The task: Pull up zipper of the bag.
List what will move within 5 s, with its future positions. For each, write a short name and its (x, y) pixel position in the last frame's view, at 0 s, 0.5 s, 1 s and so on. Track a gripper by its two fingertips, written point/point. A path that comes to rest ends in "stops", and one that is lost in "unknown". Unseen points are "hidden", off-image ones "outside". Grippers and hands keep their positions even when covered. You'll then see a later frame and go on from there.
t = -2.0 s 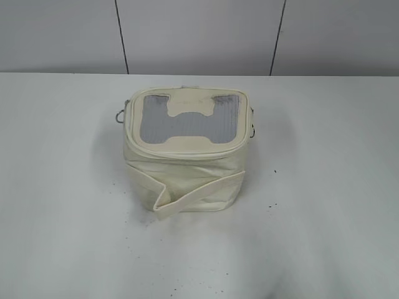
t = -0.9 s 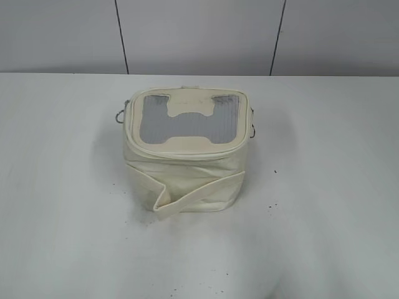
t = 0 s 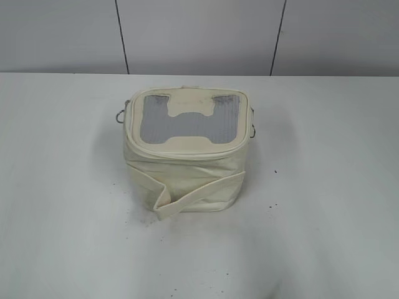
metal ring zipper pull: (122, 113) (122, 113) (122, 113) (122, 113) (122, 113) (122, 113) (121, 113) (121, 109) (120, 104) (121, 103) (127, 100)
robot's left gripper: outside outside outside/(15, 73) (51, 103)/(66, 102) (63, 113)/(77, 112) (95, 113)/(108, 117) (101, 101)/(113, 106) (101, 113)/(114, 118) (98, 102)/(108, 119) (120, 92)/(125, 117) (121, 85)/(129, 108)
robot's right gripper: outside outside outside (171, 12)/(192, 3) (130, 63)/(147, 52) (127, 82)/(143, 70) (127, 87)/(141, 76) (129, 90)/(137, 84) (132, 90)/(133, 89) stops

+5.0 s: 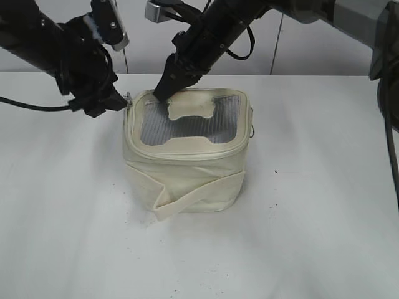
metal ring zipper pull: (127, 100) (125, 101) (120, 106) (114, 117) (117, 117) (126, 100) (123, 102) (123, 102) (124, 103) (124, 104) (120, 111)
robot's left gripper: (121, 85)/(129, 108) (132, 105)/(133, 110) (114, 111)/(114, 111) (108, 137)/(108, 137) (94, 174)/(94, 174) (84, 143)/(84, 143) (85, 74)/(90, 98) (110, 87)/(110, 112) (128, 94)/(126, 118) (132, 106)/(131, 118) (123, 120)/(123, 120)
robot's right gripper: (132, 90)/(133, 89) (132, 90)/(133, 89) (132, 90)/(133, 89) (130, 85)/(131, 85) (136, 83)/(137, 82) (140, 82)/(141, 81) stops

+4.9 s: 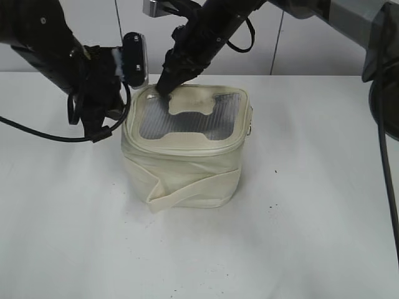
cream fabric bag with mesh lid: (185, 144) (185, 144) (183, 145) (175, 137) (171, 134) (175, 134) (180, 130) (184, 127) stops
metal ring zipper pull: (122, 107) (116, 123) (113, 128) (97, 123) (93, 119) (100, 118) (108, 109) (120, 96) (126, 91) stops
robot's left gripper: (128, 118)/(128, 118) (117, 132)/(117, 132) (114, 149)/(114, 149) (112, 147)/(112, 147) (98, 119)/(98, 119) (117, 129)/(117, 130) (128, 114)/(128, 114) (130, 92)/(137, 97) (87, 63)/(101, 86) (92, 62)/(109, 84) (127, 74)/(145, 90)
robot's right gripper: (140, 81)/(141, 81) (136, 81)/(137, 81) (131, 82)/(132, 81) (132, 71)/(133, 71) (130, 63)/(131, 62) (142, 61)/(144, 61) (150, 54)/(152, 54) (158, 55)/(159, 55) (156, 57)/(156, 56) stops

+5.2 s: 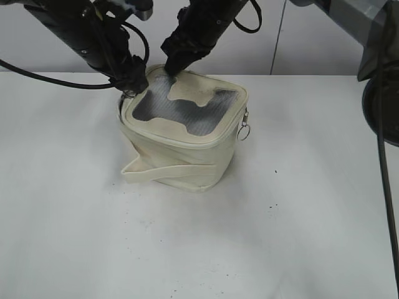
metal ring zipper pull: (128, 95) (118, 96) (118, 100) (121, 102) (120, 102) (119, 102) (122, 103) (120, 101) (119, 101) (110, 104) (120, 112)
robot's left gripper: (131, 73)/(148, 89) (121, 64)/(137, 82) (115, 69)/(134, 92) (106, 86)/(126, 107) (108, 67)/(131, 87) (107, 75)/(130, 94) (123, 102)/(135, 111) (115, 93)/(126, 102) (114, 93)/(125, 103) (108, 98)/(119, 108) (117, 111)/(128, 118)

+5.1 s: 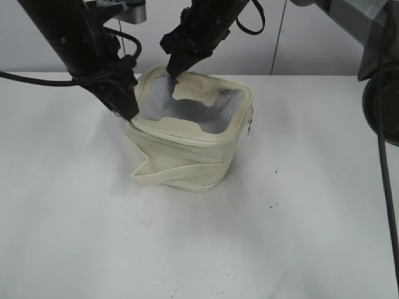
cream fabric bag with mesh lid: (185, 128) (190, 129) (195, 130) (197, 130) (199, 130) (199, 130) (199, 130) (195, 132) stops
metal ring zipper pull: (122, 113) (152, 126) (186, 135) (194, 132) (201, 130) (201, 130) (200, 134) (194, 151) (194, 159) stops
robot's left gripper: (122, 112)/(133, 119) (156, 133)/(168, 142) (194, 143)/(207, 155) (198, 140)/(210, 151) (216, 130)/(230, 140) (218, 132)/(233, 141) (214, 136)/(228, 146) (186, 88)/(206, 107) (135, 27)/(162, 44) (146, 44)/(171, 56) (165, 21)/(191, 29)
robot's right gripper: (160, 59)/(161, 59) (160, 59)/(161, 59) (160, 59)/(161, 59) (160, 59)/(161, 59) (162, 59)/(163, 59) (161, 59)/(162, 59) (160, 59)/(162, 59) (146, 40)/(171, 39) (195, 22)/(221, 22) (225, 10)/(251, 14) (233, 11)/(258, 15)

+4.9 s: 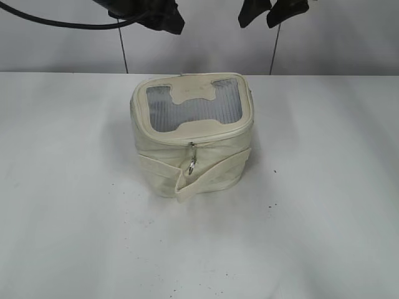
cream fabric bag with mesh lid: (193, 133) (193, 133) (193, 133) (193, 134) (196, 138) (197, 143) stops
metal ring zipper pull: (193, 161) (195, 160) (193, 160) (196, 161) (197, 168) (189, 175) (185, 179) (188, 177) (191, 175) stops
metal ring zipper pull: hidden hidden hidden hidden hidden hidden hidden hidden hidden (264, 142) (255, 170)
robot's left gripper: (163, 23)/(188, 31) (181, 42)/(205, 50) (204, 57)/(226, 65) (222, 80)/(242, 88) (232, 95)/(234, 96) (240, 111)/(241, 112) (242, 103)/(243, 104) (241, 100)/(242, 101) stops
robot's right gripper: (229, 7)/(254, 11) (256, 45)/(283, 46) (276, 97)/(303, 96) (285, 124)/(313, 124) (295, 135)/(323, 132) (270, 138)/(292, 130) (258, 135)/(279, 126) (253, 131)/(269, 124) (260, 121)/(260, 121) (269, 131)/(269, 131) (259, 164)/(259, 164)

